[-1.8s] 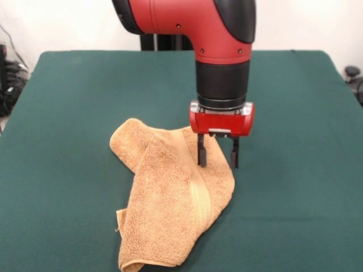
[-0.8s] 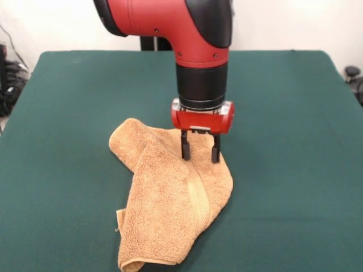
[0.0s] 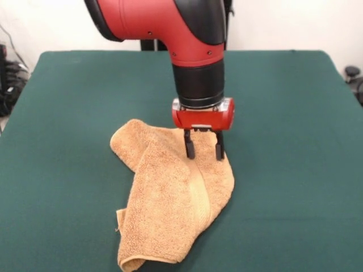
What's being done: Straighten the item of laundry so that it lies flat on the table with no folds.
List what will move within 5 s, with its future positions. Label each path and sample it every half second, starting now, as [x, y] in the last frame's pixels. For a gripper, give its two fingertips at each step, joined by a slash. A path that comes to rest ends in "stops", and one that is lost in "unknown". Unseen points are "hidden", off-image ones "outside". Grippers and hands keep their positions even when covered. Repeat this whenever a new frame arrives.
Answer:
orange towel: [169, 189] [170, 190] [174, 191] [181, 192] [192, 192] [208, 190] [240, 188] [279, 184] [287, 184] [284, 181] [280, 180]
gripper: [217, 160]/[195, 159] [218, 161]/[196, 160] [227, 163]/[206, 163] [241, 167]/[219, 168] [260, 172]/[237, 174] [284, 174]/[261, 177] [321, 175]/[297, 181] outside/[342, 179] outside/[361, 159] [320, 139]/[296, 143] [264, 118]/[240, 118]

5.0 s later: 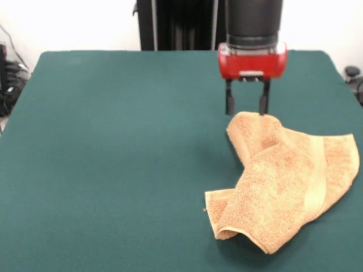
orange towel: [280, 180] [280, 180] [280, 180] [280, 180] [280, 180] [280, 180] [280, 180] [282, 181] [285, 182] [276, 184] [270, 190]
gripper: [261, 117]/[237, 116] [253, 100]/[226, 99] [231, 101]/[206, 100] [233, 108]/[210, 107] [236, 112]/[214, 111] [246, 120]/[225, 120] [254, 123]/[233, 123] [268, 124]/[248, 125] [283, 122]/[262, 124] [274, 117]/[251, 118] [260, 124]/[236, 125]

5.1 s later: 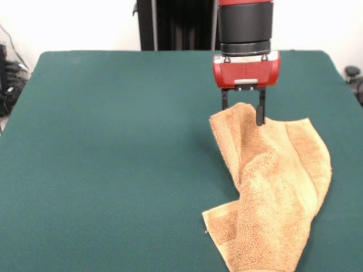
orange towel: [269, 191] [271, 192] [271, 192] [268, 184] [248, 161] [222, 145] [210, 131] [194, 130] [170, 141] [161, 148] [160, 151]
gripper: [257, 126]/[232, 126] [244, 126]/[244, 126] [244, 126]/[244, 126] [238, 113]/[238, 113] [218, 77]/[218, 77] [203, 55]/[203, 55] [198, 42]/[198, 42] [163, 46]/[163, 46] [120, 64]/[120, 64] [110, 80]/[110, 80] [106, 86]/[106, 86]

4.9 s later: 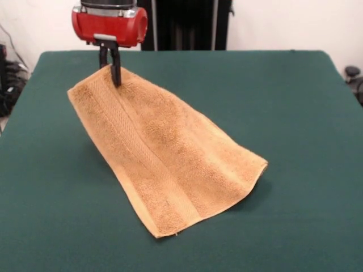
orange towel: [161, 151] [154, 151] [146, 154] [143, 157] [145, 158] [146, 157] [146, 156] [144, 157] stops
gripper: [112, 85]/[112, 85] [92, 93]/[92, 93] [73, 108]/[73, 108] [66, 119]/[66, 119] [78, 121]/[78, 121] [89, 113]/[89, 113] [88, 107]/[88, 107] [93, 107]/[80, 106] [98, 107]/[75, 105] [115, 81]/[91, 78] [155, 13]/[129, 10]

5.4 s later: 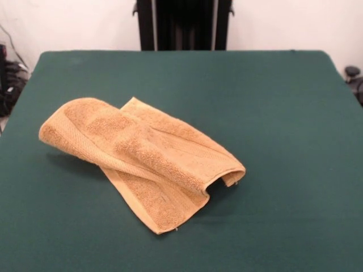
gripper: outside outside [199, 30]/[173, 30] [200, 81]/[177, 79] [205, 101]/[184, 99] [199, 102]/[180, 99] [166, 102]/[147, 100] [124, 110]/[106, 109] [132, 116]/[112, 116] [141, 116]/[121, 116] [136, 111]/[114, 111]

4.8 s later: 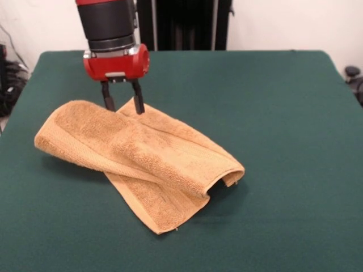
gripper: [138, 113]/[118, 114] [131, 104]/[109, 104] [126, 98]/[102, 98] [141, 100]/[117, 100] [140, 101]/[116, 101] [134, 104]/[112, 103] [131, 82]/[109, 80] [124, 72]/[102, 70] [125, 76]/[103, 74] [133, 87]/[112, 85] [134, 90]/[114, 89]

